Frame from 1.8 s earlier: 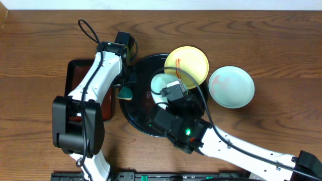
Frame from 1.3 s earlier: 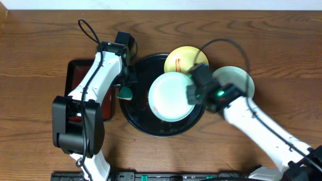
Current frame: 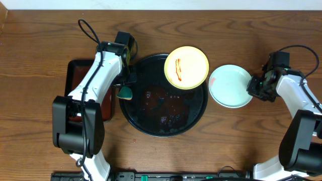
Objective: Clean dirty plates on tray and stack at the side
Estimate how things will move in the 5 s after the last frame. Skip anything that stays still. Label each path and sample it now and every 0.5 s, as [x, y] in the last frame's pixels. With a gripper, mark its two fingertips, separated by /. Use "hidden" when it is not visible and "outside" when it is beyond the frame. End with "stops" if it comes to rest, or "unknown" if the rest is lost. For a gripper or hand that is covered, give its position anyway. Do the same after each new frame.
yellow plate: [187, 67] [185, 67] [184, 67] [184, 72] [168, 87] [159, 94] stops
green sponge: [125, 86] [125, 86] [125, 86] [125, 86] [125, 86] [126, 86] [135, 88] [144, 91] [155, 98] [151, 88] [155, 97]
robot's left gripper: [123, 85]/[125, 84] [123, 85]/[125, 84] [123, 84]/[125, 84] [123, 84]/[125, 84] [123, 84]/[125, 83] [123, 84]/[125, 84] [139, 86]/[141, 86] [147, 89]/[148, 89] [156, 98]/[158, 98] [148, 83]/[149, 83] [154, 98]/[155, 98]
robot's right gripper: [251, 92]/[255, 94] [233, 63]/[237, 64] [201, 66]/[206, 66] [204, 68]/[204, 68] [189, 80]/[189, 80] [179, 94]/[180, 94] stops

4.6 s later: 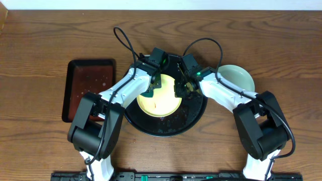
green sponge: [150, 85] [156, 101] [158, 99] [159, 98] [158, 87] [156, 78] [154, 80] [153, 83] [156, 89] [159, 96] [159, 101]
robot's left gripper: [145, 82]/[146, 82] [158, 99]/[160, 99] [148, 80]/[150, 80] [155, 96]/[156, 96] [154, 80]/[155, 80] [150, 73]/[151, 73] [153, 91]/[155, 92] [150, 78]/[152, 79] [160, 94]/[161, 94] [146, 92]/[148, 92] [160, 103]/[161, 103]

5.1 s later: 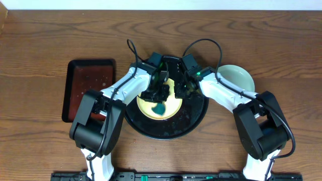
yellow plate: [159, 98] [159, 98] [159, 98] [158, 96] [162, 94] [176, 89] [185, 77] [189, 71] [190, 76] [190, 84] [221, 82]
green sponge: [159, 102] [160, 102] [161, 102] [156, 92] [136, 90] [134, 90] [138, 87] stops
robot's left gripper: [163, 100]/[164, 101] [150, 86]/[151, 86] [153, 102]/[155, 103] [157, 88]/[159, 88] [131, 89]/[132, 89] [132, 86]/[134, 86] [136, 85]/[138, 85] stops
robot's right gripper: [180, 93]/[180, 93] [180, 93]/[180, 93] [180, 93]/[180, 93] [180, 93]/[180, 93] [180, 94]/[180, 94] [199, 82]/[199, 82] [204, 74]/[204, 74] [205, 72]/[205, 72] [201, 77]/[201, 77] [207, 83]/[207, 83] [255, 85]/[255, 85]

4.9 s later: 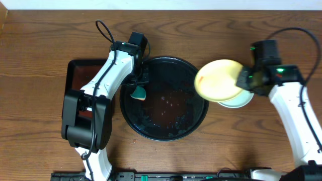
yellow plate: [220, 80] [227, 87] [231, 87] stops
green sponge: [139, 87] [136, 86] [113, 81] [93, 82] [91, 84] stops
robot's left gripper: [138, 85]/[140, 85] [138, 84]/[140, 84] [111, 74]/[112, 73] [83, 80]/[85, 79] [81, 88]/[98, 82] [88, 84]/[106, 76] [96, 77]/[114, 70] stops
robot's right gripper: [248, 83]/[248, 83] [254, 93]/[254, 93] [250, 87]/[260, 92] [227, 77]/[241, 81] [219, 80]/[234, 83] [219, 78]/[244, 82] [240, 75]/[271, 76] [249, 90]/[282, 93] [242, 92]/[272, 93] [236, 103]/[262, 104] [237, 102]/[264, 103]

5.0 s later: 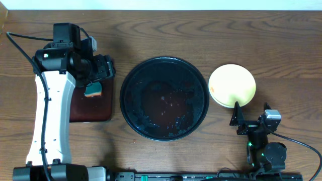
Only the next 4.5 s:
robot's left gripper: [96, 77]/[114, 70] [96, 77]/[114, 70] [76, 72]/[99, 67] [83, 93]/[105, 91] [88, 99]/[110, 99] [93, 101]/[114, 103] stops

